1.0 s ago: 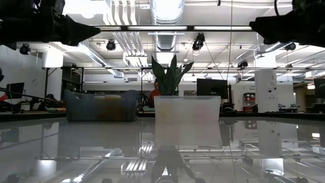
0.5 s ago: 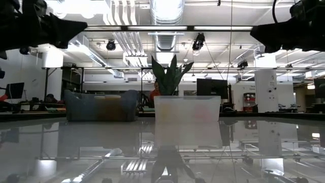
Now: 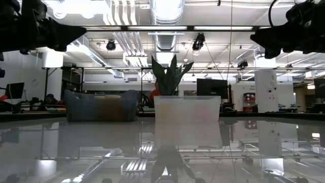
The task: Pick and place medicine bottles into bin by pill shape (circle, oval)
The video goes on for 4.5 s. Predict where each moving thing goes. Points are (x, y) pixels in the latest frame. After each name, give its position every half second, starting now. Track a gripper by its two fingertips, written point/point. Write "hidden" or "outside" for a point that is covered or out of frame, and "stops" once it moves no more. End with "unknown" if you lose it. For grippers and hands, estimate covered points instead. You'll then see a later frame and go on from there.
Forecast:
robot's left gripper: (88, 36)/(88, 36) (90, 42)/(90, 42) (91, 46)/(91, 46) stops

